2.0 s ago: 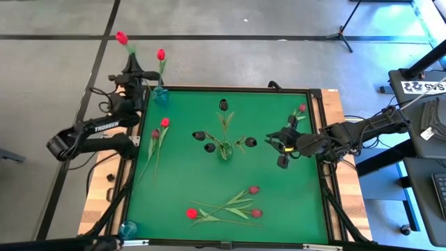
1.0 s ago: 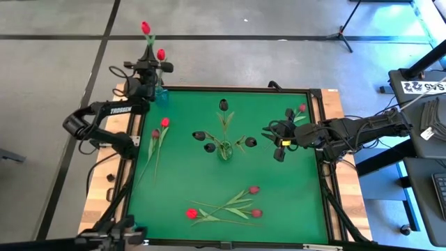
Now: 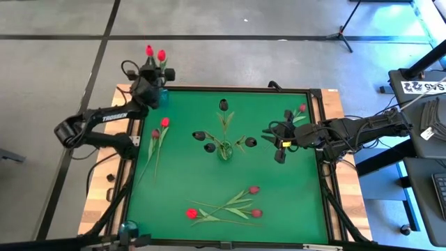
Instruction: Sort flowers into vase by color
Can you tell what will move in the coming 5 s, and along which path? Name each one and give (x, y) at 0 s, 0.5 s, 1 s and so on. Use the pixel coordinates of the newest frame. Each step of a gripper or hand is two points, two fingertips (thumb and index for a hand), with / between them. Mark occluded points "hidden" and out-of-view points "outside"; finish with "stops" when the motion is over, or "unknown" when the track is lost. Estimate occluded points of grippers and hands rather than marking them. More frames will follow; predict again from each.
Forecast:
red tulip: (161, 143) (161, 143) (161, 143) (161, 143) (161, 143) (159, 142) (150, 109) (139, 68) (144, 66) (151, 72) (152, 74)
human hand: outside outside outside outside outside outside outside outside (54, 215)/(56, 222) (53, 186)/(55, 192) (59, 136)/(60, 142)
robot's left gripper: (150, 57)/(153, 57) (152, 66)/(155, 66) (158, 92)/(163, 93) (163, 128)/(170, 129) (161, 128)/(168, 128) (163, 128)/(164, 129) (161, 85)/(162, 85) (133, 53)/(133, 53) (138, 49)/(138, 49) (145, 63)/(150, 63) (146, 80)/(153, 82)

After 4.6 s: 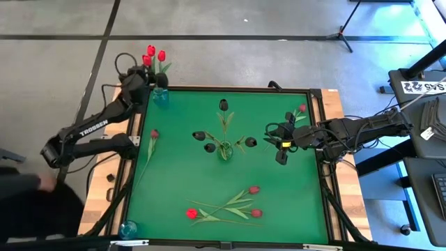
dark pink tulip: (150, 152) (150, 152) (150, 152) (150, 152) (150, 152) (150, 152) (150, 152) (150, 152) (150, 152) (151, 150) (158, 147)
human hand: (53, 178)/(55, 184) (60, 125)/(61, 131) (55, 84)/(55, 90) (31, 62)/(31, 67) (7, 39)/(8, 44) outside outside outside outside outside outside
robot's left gripper: (145, 65)/(150, 65) (147, 85)/(153, 88) (157, 121)/(158, 125) (177, 150)/(175, 156) (176, 179)/(173, 185) (166, 161)/(169, 165) (156, 141)/(162, 143) (151, 134)/(158, 137) (147, 141)/(154, 144) (156, 142)/(159, 144) (173, 138)/(173, 138)
robot's right gripper: (264, 139)/(265, 135) (264, 140)/(265, 136) (270, 145)/(271, 142) (268, 178)/(269, 174) (262, 191)/(263, 187) (260, 187)/(261, 183) (259, 183)/(260, 178) (259, 183)/(260, 178) (259, 187)/(260, 180) stops

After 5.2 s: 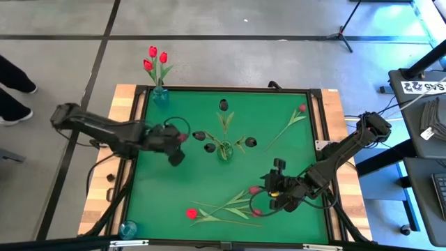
dark pink tulip: (163, 147) (163, 170) (157, 190) (148, 203) (137, 210) (128, 213) (126, 214) (126, 219) (126, 223) stops
robot's left gripper: (180, 144)/(180, 144) (184, 168)/(184, 168) (171, 194)/(171, 195) (168, 198)/(168, 199) (150, 214)/(150, 214) (123, 207)/(122, 207) (124, 220)/(123, 220) (122, 228)/(121, 228) (131, 224)/(126, 228) (123, 226)/(113, 232) (128, 220)/(118, 227)

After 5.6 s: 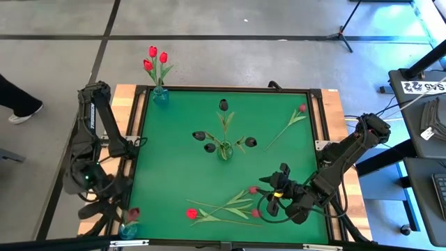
dark pink tulip: (131, 220) (133, 226) (134, 232) stops
dark pink tulip: (231, 202) (231, 202) (231, 202) (231, 202) (231, 202) (231, 202) (231, 202) (221, 195) (210, 187) (193, 177) (192, 180)
red tulip: (215, 218) (215, 218) (215, 218) (215, 218) (215, 218) (215, 218) (215, 218) (208, 218) (201, 218) stops
robot's left gripper: (127, 213)/(120, 220) (132, 198)/(127, 205) (159, 166)/(158, 174) (192, 164)/(193, 171) (215, 182)/(216, 189) (222, 198)/(223, 205) (230, 197)/(231, 204) (228, 199)/(228, 199) (207, 187)/(207, 187) (189, 176)/(189, 178) (194, 174)/(195, 181)
robot's right gripper: (256, 189)/(259, 180) (255, 185)/(259, 176) (245, 192)/(248, 182) (241, 178)/(244, 168) (251, 185)/(255, 177) (258, 199)/(262, 190) (255, 206)/(259, 197) (256, 204)/(260, 195) (253, 197)/(257, 189) (245, 198)/(250, 192) (238, 188)/(244, 183)

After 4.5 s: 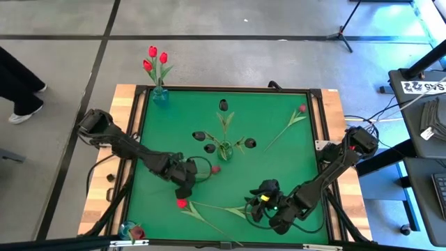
dark pink tulip: (193, 177) (192, 180) (192, 179) (191, 179) (169, 177) (131, 195) (115, 209) (112, 222) (109, 231) (109, 235) (111, 232)
human hand: outside outside outside (46, 45)/(52, 46) (44, 56)/(50, 56) (39, 102)/(46, 101) (26, 173)/(34, 174) (23, 222)/(31, 223) outside outside outside
robot's left gripper: (189, 176)/(189, 178) (194, 174)/(195, 181) (197, 175)/(198, 181) (195, 177)/(195, 178) (175, 178)/(175, 178) (131, 197)/(131, 197) (119, 213)/(119, 213) (113, 232)/(113, 232) (111, 234)/(111, 234) (112, 240)/(111, 240) (116, 237)/(112, 238)
robot's right gripper: (245, 198)/(250, 192) (238, 188)/(244, 183) (238, 190)/(243, 185) (239, 190)/(244, 185) (238, 189)/(244, 184) (234, 183)/(239, 181) (229, 182)/(235, 181) (227, 186)/(233, 185) (226, 189)/(231, 189) stops

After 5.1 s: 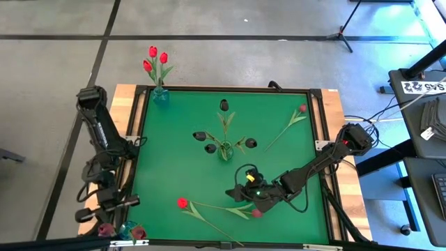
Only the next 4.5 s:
dark pink tulip: (111, 231) (115, 229) (118, 228) (120, 223) (121, 218) (121, 218) (121, 215) stops
robot's left gripper: (116, 235)/(111, 236) (122, 231)/(116, 234) (122, 232)/(113, 235) (124, 226)/(115, 229) (128, 217)/(119, 222) (126, 212)/(118, 217) (124, 208)/(116, 213) (123, 203)/(115, 208) (117, 205)/(108, 210) (131, 176)/(124, 181)

